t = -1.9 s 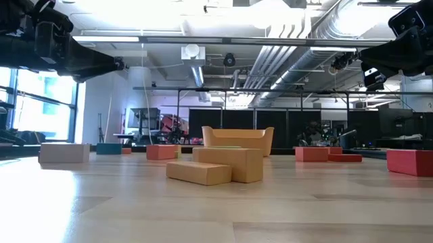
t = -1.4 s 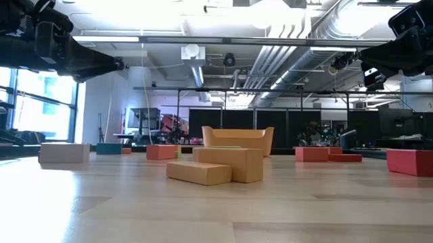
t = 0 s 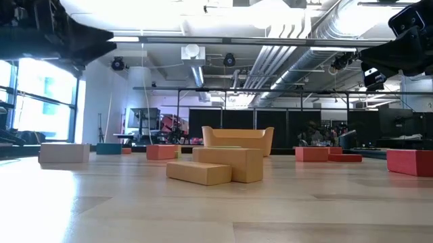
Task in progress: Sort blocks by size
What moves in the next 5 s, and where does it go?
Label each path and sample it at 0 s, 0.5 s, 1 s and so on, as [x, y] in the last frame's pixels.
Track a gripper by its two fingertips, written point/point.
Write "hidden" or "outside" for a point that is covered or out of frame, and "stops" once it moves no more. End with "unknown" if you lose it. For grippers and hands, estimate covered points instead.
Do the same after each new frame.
large coral red block: [162, 152] [162, 152] [162, 152] [162, 152] [161, 152] [166, 141] [191, 86] [247, 42] [149, 27] hidden [17, 5]
robot's left gripper: [118, 45]/[115, 35] [110, 7]/outside outside [166, 82]/[174, 78] [155, 136]/[171, 138] [152, 154]/[165, 156] [168, 118]/[171, 118] [253, 37]/[252, 34] [148, 40]/[144, 35] outside outside

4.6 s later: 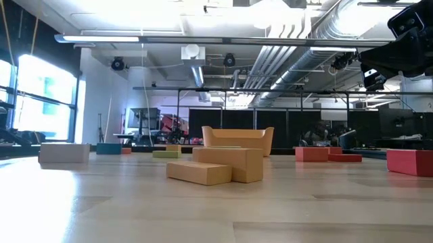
large coral red block: hidden [17, 5] [212, 57] [222, 110] [220, 123] hidden hidden hidden hidden hidden hidden
robot's left gripper: outside outside [210, 64]/[214, 61] [218, 113]/[224, 112] [213, 129]/[222, 128] [220, 111]/[229, 110] [215, 75]/[217, 69] [184, 78]/[174, 78] [201, 117]/[197, 121] [203, 138]/[196, 141] [214, 160]/[203, 166]
robot's right gripper: [360, 58]/[360, 58] [360, 58]/[360, 58] [360, 58]/[360, 58] [360, 58]/[360, 58] [360, 58]/[360, 58] [360, 58]/[360, 58] [360, 57]/[360, 57] outside [327, 34]/[327, 34] [305, 51]/[305, 51] [301, 60]/[301, 60]

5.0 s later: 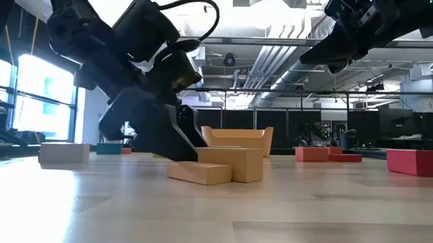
large tan block: [229, 164] [238, 165] stops
small tan cube: hidden hidden [227, 108] [233, 78] [278, 61] [322, 44] hidden hidden hidden hidden hidden
robot's left gripper: [214, 160]/[203, 166] [225, 167]/[218, 172] [233, 108]/[233, 104] [239, 82]/[240, 75] [240, 80]/[242, 70] [240, 81]/[243, 65] [247, 54]/[251, 40] [249, 47]/[252, 34] [251, 32]/[256, 21] [250, 30]/[256, 18] [251, 23]/[257, 9]
robot's right gripper: [301, 60]/[301, 60] [303, 60]/[303, 60] [286, 70]/[283, 71] [254, 73]/[244, 57] [231, 80]/[226, 66] [274, 74]/[268, 67] outside outside outside/[429, 64] [401, 136]/[415, 140] [383, 170]/[404, 176]

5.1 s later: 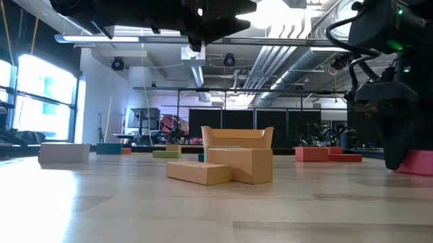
large crimson block: [416, 163] [356, 106] [273, 108] [242, 126] hidden hidden hidden hidden hidden hidden hidden
flat blue block: [210, 158] [210, 158] [210, 158] [210, 158] [210, 158] [210, 158] [210, 158] [195, 158] [172, 158] [169, 159] [164, 158]
robot's left gripper: [251, 23]/[256, 8] [235, 0]/outside outside [203, 9]/[213, 8] [190, 7]/[200, 3] [212, 69]/[222, 57] [206, 137]/[218, 132] [195, 156]/[207, 156] [160, 129]/[172, 127] [162, 156]/[178, 155] [157, 158]/[164, 159]
robot's right gripper: [386, 171]/[402, 175] [312, 102]/[316, 110] [236, 89]/[240, 92] [228, 126]/[235, 126] [251, 94]/[256, 93] [274, 63]/[275, 72] [264, 66]/[266, 74] [266, 70]/[268, 79] [264, 74]/[267, 82] [266, 79]/[268, 87] [266, 79]/[268, 87]

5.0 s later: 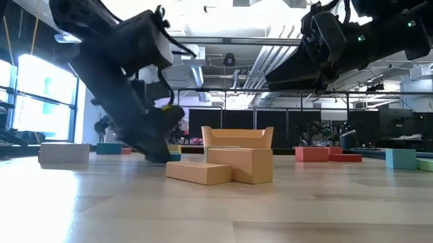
flat blue block: [164, 158] [160, 59] hidden hidden hidden hidden hidden hidden hidden hidden hidden
robot's left gripper: [157, 158]/[164, 159] [112, 41]/[109, 33] outside outside [56, 53]/[73, 45] [72, 99]/[84, 106] [66, 133]/[76, 138] [71, 137]/[80, 141] [73, 144]/[77, 145] [102, 133]/[106, 135] [88, 136]/[98, 139]
robot's right gripper: [266, 79]/[268, 87] [266, 79]/[268, 85] [263, 71]/[265, 79] [263, 69]/[265, 77] [263, 71]/[265, 78] [264, 69]/[264, 76] [264, 71]/[265, 78] [264, 71]/[265, 79] [266, 75]/[267, 83] stops

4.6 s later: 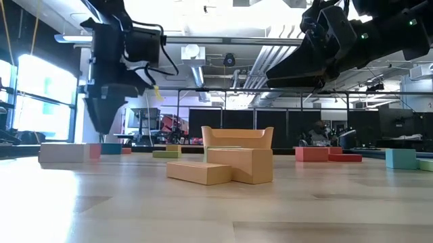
small coral red cube: [91, 151] [93, 151] [116, 149] [173, 77] [223, 20] [250, 18] [269, 14] hidden hidden hidden hidden
robot's left gripper: [99, 131]/[105, 133] [83, 142]/[93, 146] [118, 155]/[123, 154] [220, 58]/[220, 49] [237, 22]/[232, 10] [248, 20]/[241, 3] [252, 49]/[245, 27] [253, 50]/[246, 28] [254, 56]/[250, 36] [254, 59]/[253, 41] [239, 85]/[245, 76]
robot's right gripper: [266, 76]/[267, 84] [267, 77]/[267, 85] [268, 83]/[265, 90] [246, 27]/[245, 25] [232, 18]/[230, 5] [230, 25]/[230, 17] [361, 13]/[347, 22] outside outside outside/[427, 91] [330, 117]/[325, 112]

